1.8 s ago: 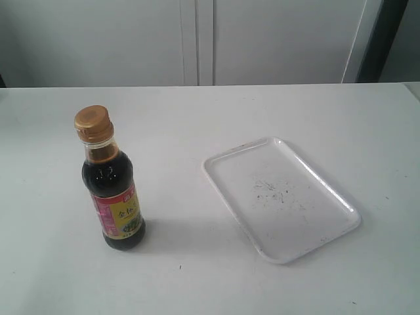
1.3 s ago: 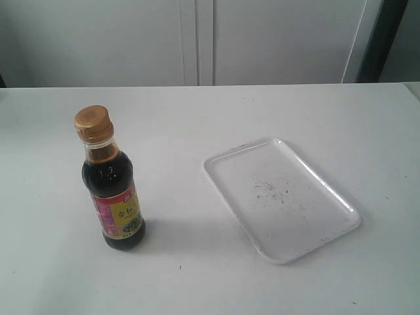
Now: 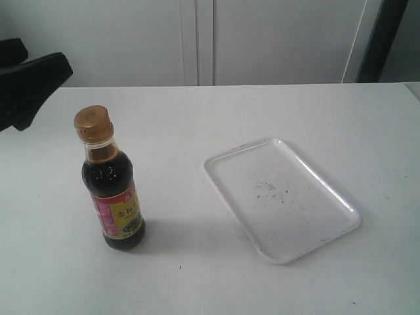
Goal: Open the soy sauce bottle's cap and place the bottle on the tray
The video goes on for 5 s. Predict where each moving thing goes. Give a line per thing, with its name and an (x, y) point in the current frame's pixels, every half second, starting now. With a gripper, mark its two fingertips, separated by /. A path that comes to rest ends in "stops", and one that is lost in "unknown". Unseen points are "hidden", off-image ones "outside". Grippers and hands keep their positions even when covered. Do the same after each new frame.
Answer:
soy sauce bottle with flip cap: (111, 182) (111, 182) (111, 182) (111, 182) (111, 182) (111, 179) (113, 174) stops
robot's left gripper: (30, 48)/(69, 58) (95, 72)/(137, 93) (109, 101)/(150, 123) (105, 135)/(145, 159) (111, 154)/(150, 179) (114, 163)/(152, 188) (120, 167)/(145, 185) (123, 168)/(147, 188) stops

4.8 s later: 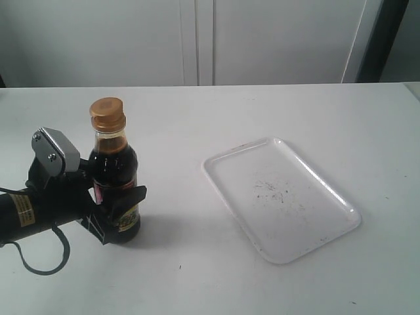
robot's right gripper: outside outside outside (259, 59)/(259, 59) (189, 98)/(189, 98) (150, 105)/(150, 105) (126, 105)/(126, 105) (118, 105)/(118, 105) (116, 98)/(116, 98) (45, 52)/(45, 52) (151, 40)/(151, 40)

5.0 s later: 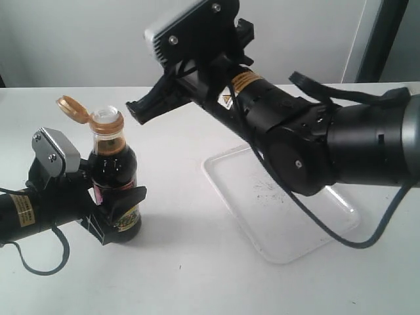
soy sauce bottle with flip cap: (114, 175) (114, 175) (114, 175) (112, 174) (109, 173) (124, 123) (190, 89) (245, 114) (267, 128) (269, 136) (270, 137)
robot's left gripper: (124, 168)/(148, 190) (124, 168)/(148, 190) (124, 168)/(148, 190) (124, 168)/(148, 190) (117, 163)/(143, 185) (136, 118)/(164, 134) (199, 88)/(230, 101) (248, 111)/(279, 124) (267, 124)/(298, 138) (269, 131)/(299, 146) (273, 122)/(316, 150)
robot's right gripper: (151, 40)/(151, 40) (225, 94)/(225, 94) (296, 126)/(296, 126) (362, 120)/(362, 120) (361, 115)/(361, 115) (373, 113)/(373, 113) (375, 120)/(375, 120) (371, 122)/(371, 122) (365, 130)/(365, 130) stops

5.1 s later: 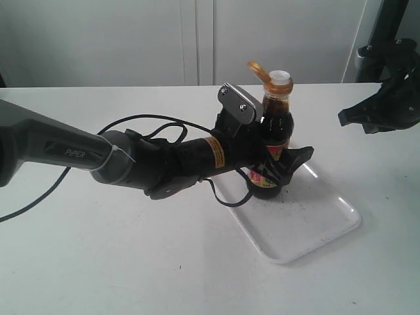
robot's left gripper: (273, 122)/(316, 149) (274, 91)/(321, 118) (269, 59)/(320, 87) (265, 22)/(319, 47) (246, 8)/(248, 9) (149, 13)/(152, 14) outside outside outside outside outside
robot's right gripper: (365, 130)/(365, 130) (365, 130)/(365, 130) (365, 130)/(365, 130) (364, 130)/(364, 130) (364, 130)/(364, 129) (364, 132)/(364, 132) (364, 133)/(364, 133) (381, 121)/(381, 121) outside outside outside

